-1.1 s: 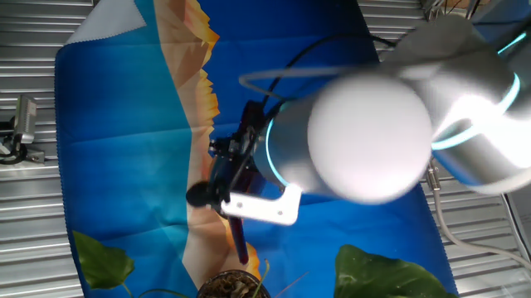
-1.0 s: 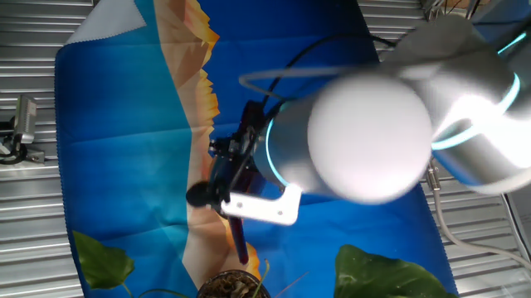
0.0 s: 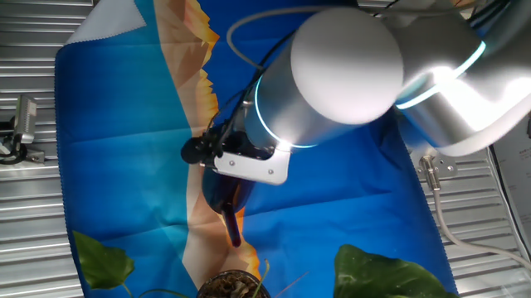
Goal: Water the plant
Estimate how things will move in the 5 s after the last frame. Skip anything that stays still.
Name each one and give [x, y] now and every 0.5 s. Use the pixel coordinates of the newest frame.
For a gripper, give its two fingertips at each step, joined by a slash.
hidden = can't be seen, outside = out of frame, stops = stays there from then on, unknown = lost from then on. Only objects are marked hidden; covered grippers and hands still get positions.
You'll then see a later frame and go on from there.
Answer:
robot gripper: [231, 142]/[241, 145] [230, 140]/[240, 144] [231, 146]/[241, 149] [231, 148]/[240, 151] [230, 148]/[240, 151] [231, 147]/[241, 149] [232, 145]/[242, 147] [232, 144]/[242, 147] [232, 144]/[242, 147] [231, 144]/[242, 147] [224, 143]/[252, 150]

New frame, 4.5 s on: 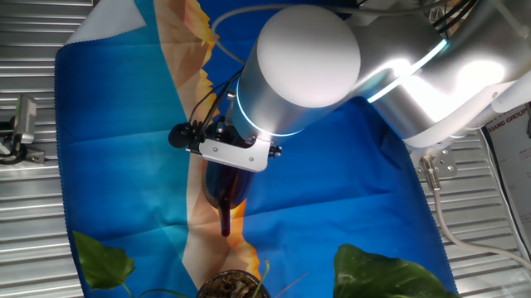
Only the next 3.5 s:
robot gripper: [231, 144]/[242, 147] [224, 143]/[252, 150] [216, 142]/[263, 154] [214, 138]/[265, 152] [214, 132]/[267, 147] [213, 126]/[268, 141] stops

